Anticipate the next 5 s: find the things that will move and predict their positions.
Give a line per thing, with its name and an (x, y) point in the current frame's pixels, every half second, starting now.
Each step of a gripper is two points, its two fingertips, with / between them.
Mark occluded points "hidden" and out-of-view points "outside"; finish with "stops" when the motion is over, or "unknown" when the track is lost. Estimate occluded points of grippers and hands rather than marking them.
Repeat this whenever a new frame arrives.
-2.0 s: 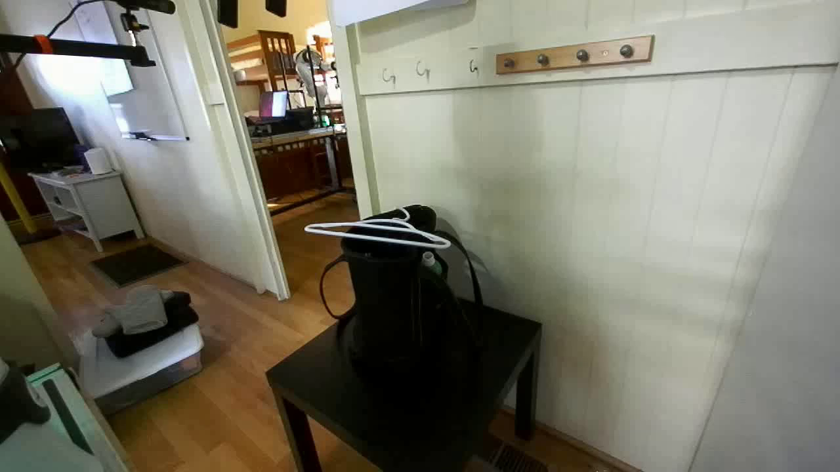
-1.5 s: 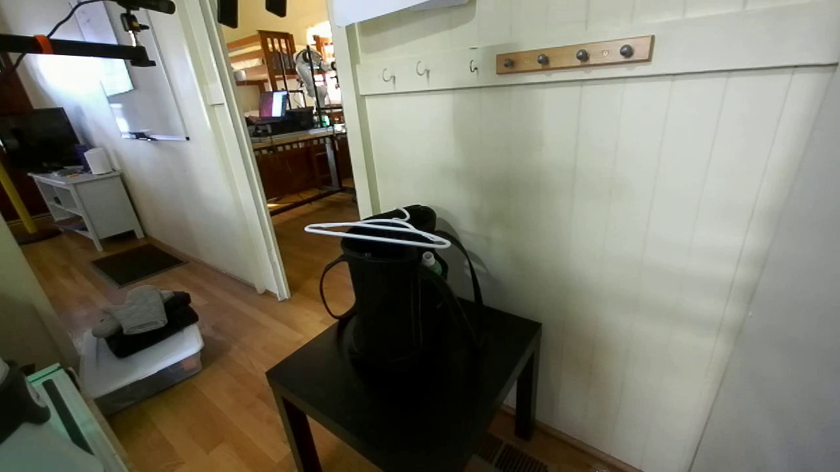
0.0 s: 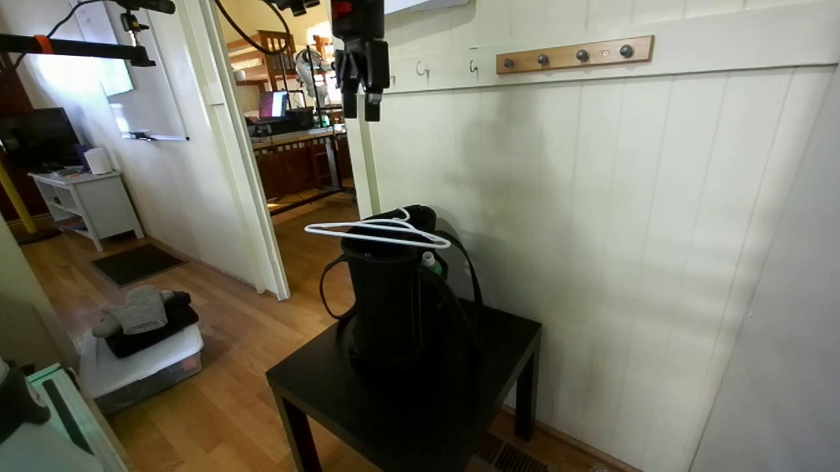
gripper: (374, 122)/(353, 120) (386, 152)/(369, 146) (391, 158)/(377, 152) (417, 182)/(406, 166) (416, 206)/(407, 188) (423, 223)/(414, 204) (426, 226)/(417, 207) (436, 238)/(430, 218) (444, 242)/(438, 224) (447, 243)/(439, 228) (448, 248)/(439, 236)

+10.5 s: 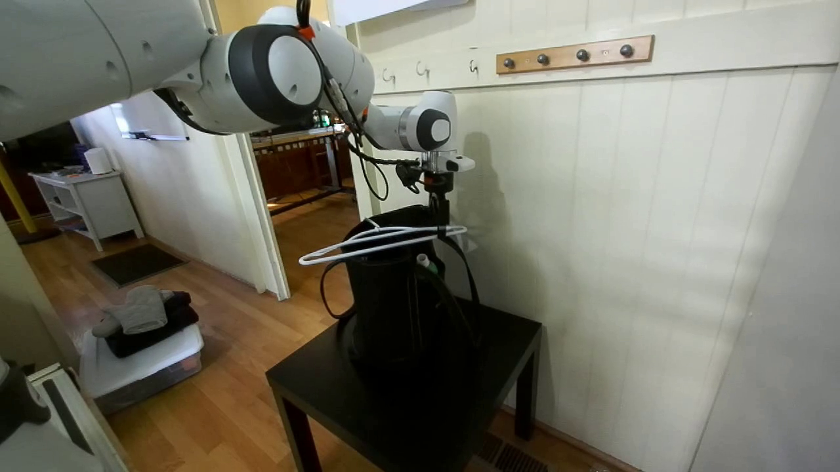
white plastic clothes hanger: (381, 240) (381, 240) (381, 240) (381, 241) (382, 241) (384, 242) (393, 243) (398, 232) (394, 215) (385, 191) (386, 175)
gripper: (443, 237)/(437, 226) (442, 233)/(436, 223) (439, 232)/(433, 222) (441, 237)/(435, 227) (443, 235)/(436, 223) (443, 236)/(440, 230) (446, 235)/(445, 232) (451, 219)/(450, 215) (446, 198)/(445, 193) (432, 162)/(431, 156) (419, 138)/(418, 130)

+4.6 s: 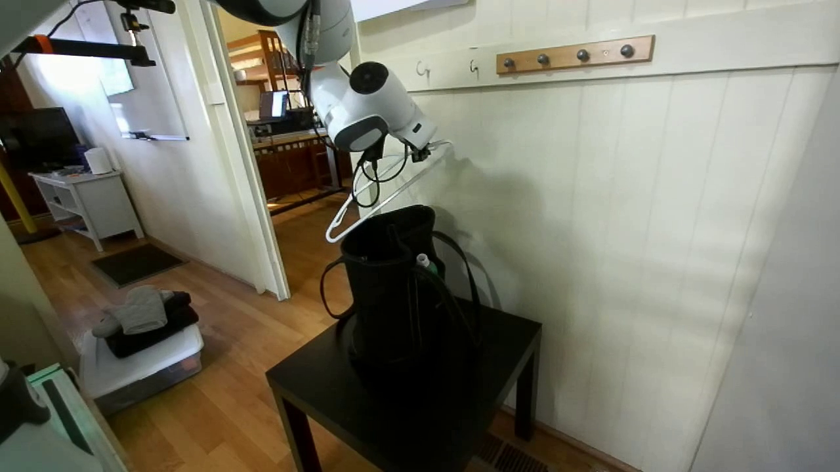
white plastic clothes hanger: (383, 186) (386, 173) (385, 173) (385, 173) (388, 165) (392, 155) (396, 136) (402, 115) (410, 91) (414, 87) (418, 85)
gripper: (427, 153)/(426, 146) (419, 139)/(418, 131) (417, 138)/(416, 131) (417, 138)/(416, 131) (418, 138)/(417, 131) (420, 119)/(418, 112) (416, 94)/(413, 86) (416, 71)/(413, 63) (419, 46)/(415, 38) (425, 23)/(420, 14) (435, 42)/(431, 34)

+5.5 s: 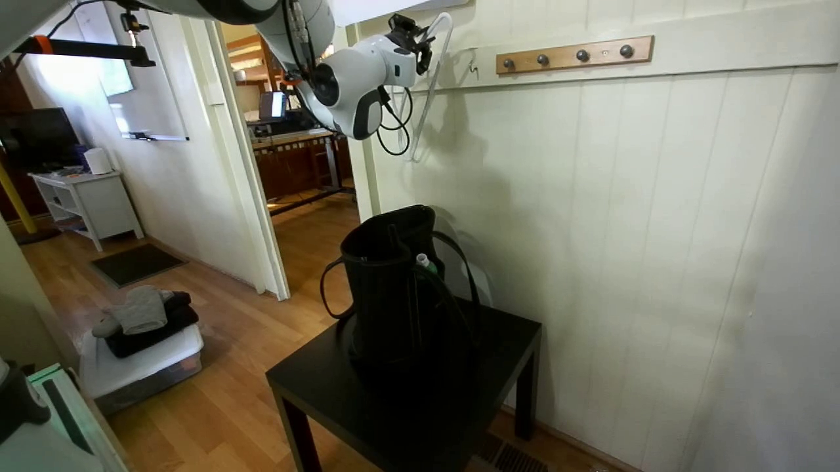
gripper: (430, 38)/(426, 30) (436, 32)/(431, 24) (438, 34)/(433, 27) (441, 36)/(436, 28) (441, 34)/(436, 27) (442, 30)/(437, 23) (438, 23)/(433, 15) (440, 21)/(435, 13) (442, 26)/(437, 19) stops

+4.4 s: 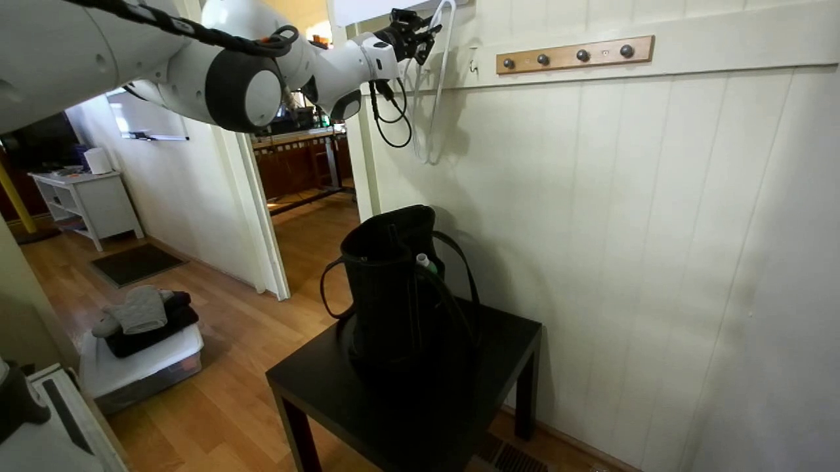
white plastic clothes hanger: (430, 79) (428, 77) (423, 79) (420, 80) (422, 80) (425, 76) (428, 76) (430, 87) (423, 95) (418, 98) (413, 102)
gripper: (438, 25)/(433, 18) (436, 26)/(431, 19) (432, 25)/(427, 18) (431, 27)/(426, 19) (431, 27)/(427, 19) (436, 21)/(431, 13) (447, 24)/(444, 15) (453, 40)/(450, 31) (443, 51)/(441, 42) (437, 51)/(434, 42) (434, 61)/(431, 52)

